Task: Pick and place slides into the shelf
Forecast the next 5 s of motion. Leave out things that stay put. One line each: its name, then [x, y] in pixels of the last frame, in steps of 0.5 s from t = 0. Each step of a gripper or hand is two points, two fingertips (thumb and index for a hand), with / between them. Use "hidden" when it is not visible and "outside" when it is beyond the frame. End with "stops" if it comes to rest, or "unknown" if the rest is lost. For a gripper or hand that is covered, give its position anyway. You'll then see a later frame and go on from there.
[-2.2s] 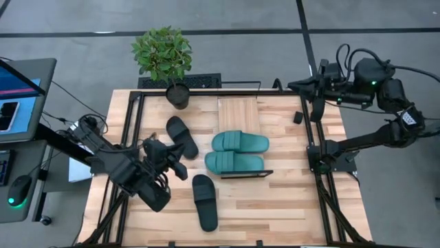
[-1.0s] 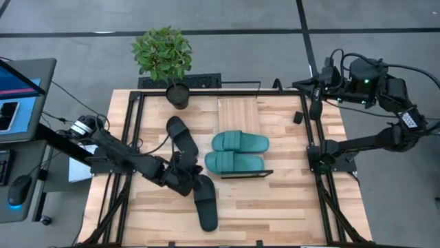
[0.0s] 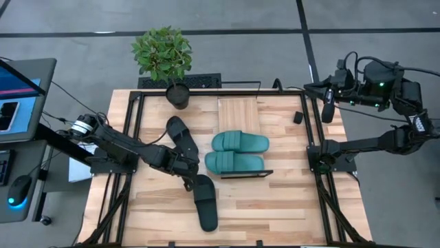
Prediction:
black slide sandal: [182, 137] [182, 137] [182, 137] [182, 137] [182, 136] [174, 142] [166, 154] [174, 160] [183, 163] [198, 152] [216, 129]
robot's left gripper: [193, 169]/[194, 173] [189, 154]/[193, 162] [190, 150]/[192, 159] [188, 156]/[190, 164] [186, 157]/[188, 162] [175, 169]/[175, 169] [160, 179]/[160, 179] [158, 183]/[158, 183] [172, 186]/[172, 186] [184, 177]/[184, 177] [195, 150]/[195, 150]

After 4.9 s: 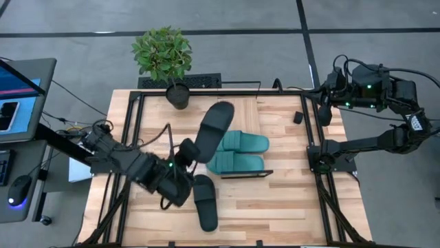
black slide sandal: [214, 132] [226, 116] [231, 96] [230, 81] [231, 87] [232, 94] [234, 96] stops
human hand: outside outside outside outside outside [190, 218]/[195, 227] [200, 214]/[204, 224] [208, 211]/[212, 222] [211, 209]/[214, 220] [212, 207]/[217, 218] [214, 207]/[218, 218]
robot's left gripper: [194, 155]/[194, 155] [203, 133]/[203, 133] [210, 107]/[210, 107] [214, 93]/[214, 93] [213, 97]/[213, 97] [206, 96]/[206, 96] [211, 99]/[211, 99] [213, 97]/[213, 97] stops
robot's right gripper: [302, 94]/[302, 94] [300, 92]/[300, 92] [302, 89]/[302, 89] [300, 89]/[300, 89] [294, 89]/[294, 89] [293, 85]/[293, 85] [295, 84]/[295, 84] stops

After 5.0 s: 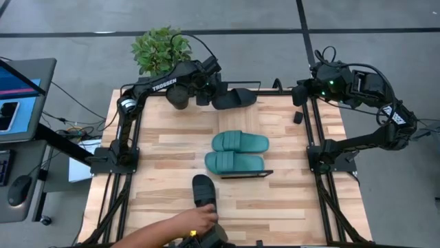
human hand: [214, 207]/[218, 218] [216, 208]/[221, 218] [218, 210]/[222, 220] [217, 206]/[221, 215] [216, 201]/[220, 211] [214, 199]/[219, 209] [212, 196]/[217, 207] [208, 194]/[214, 204] [194, 211]/[213, 228] outside outside
robot's left gripper: [214, 98]/[214, 98] [218, 99]/[218, 99] [219, 101]/[219, 101] [218, 101]/[218, 101] [219, 99]/[219, 99] [221, 96]/[218, 96] [223, 93]/[218, 94] [225, 86]/[220, 88] [220, 85]/[213, 88] [217, 97]/[213, 104] [195, 134]/[195, 143]
robot's right gripper: [297, 83]/[297, 83] [297, 83]/[297, 83] [298, 82]/[298, 82] [299, 80]/[299, 80] [300, 80]/[300, 80] [299, 81]/[299, 81] [299, 81]/[299, 81] [299, 81]/[299, 81] [297, 83]/[297, 83] [292, 87]/[292, 87] [286, 100]/[286, 100]

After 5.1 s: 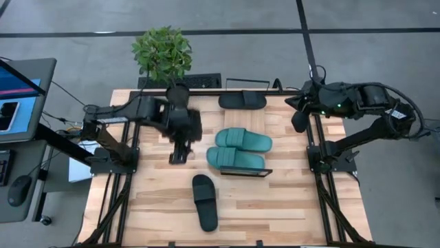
robot's left gripper: [194, 143]/[193, 152] [184, 161]/[185, 168] [194, 163]/[198, 168] [214, 195]/[219, 197] [214, 227]/[218, 230] [214, 231]/[215, 236] [204, 217]/[205, 222] [200, 194]/[201, 199] [207, 200]/[208, 205] [205, 200]/[205, 205] [206, 193]/[206, 197]
robot's right gripper: [285, 101]/[285, 101] [283, 121]/[283, 121] [283, 143]/[283, 143] [288, 142]/[288, 142] [292, 144]/[292, 144] [293, 149]/[293, 149] stops

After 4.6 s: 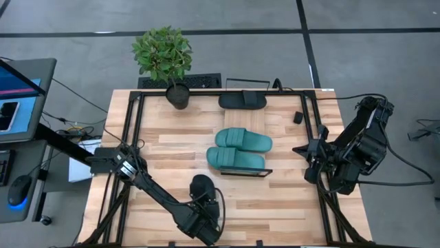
black slide sandal: [205, 203] [205, 201] [206, 201] [206, 202] [203, 205] [198, 211] [198, 218] [203, 218] [208, 211] [212, 186] [218, 160]
robot's left gripper: [204, 197]/[205, 202] [206, 194]/[206, 199] [205, 194]/[206, 198] [203, 196]/[204, 198] [198, 201]/[198, 201] [193, 206]/[193, 206] [194, 210]/[194, 210] [201, 217]/[201, 217] [207, 206]/[207, 206] [210, 185]/[210, 185] [215, 158]/[215, 158]

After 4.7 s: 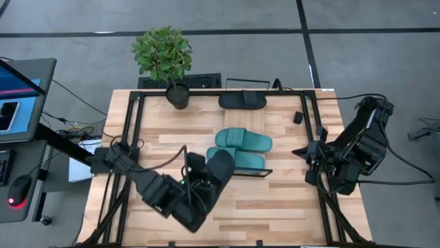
black slide sandal: [214, 176] [220, 150] [227, 123] [232, 110] [236, 105] [241, 105] [243, 108] [245, 112] [245, 114] stops
human hand: outside outside outside outside outside outside outside [230, 234]/[240, 239] [232, 231]/[242, 237] [231, 227]/[241, 233] [229, 224]/[238, 230]
robot's left gripper: [211, 174]/[211, 174] [218, 147]/[218, 147] [225, 111]/[225, 111] [221, 83]/[221, 83] [234, 82]/[234, 82] [246, 96]/[246, 96] [250, 104]/[250, 104] [250, 106]/[250, 106] [251, 107]/[251, 107] [251, 109]/[251, 109] [249, 111]/[249, 111]
robot's right gripper: [293, 152]/[293, 152] [290, 145]/[290, 145] [285, 128]/[285, 128] [285, 118]/[285, 118] [285, 115]/[285, 115] [284, 115]/[284, 115] [283, 118]/[283, 118] [284, 120]/[284, 120] [285, 119]/[285, 119] [283, 120]/[283, 120] [279, 121]/[279, 121]

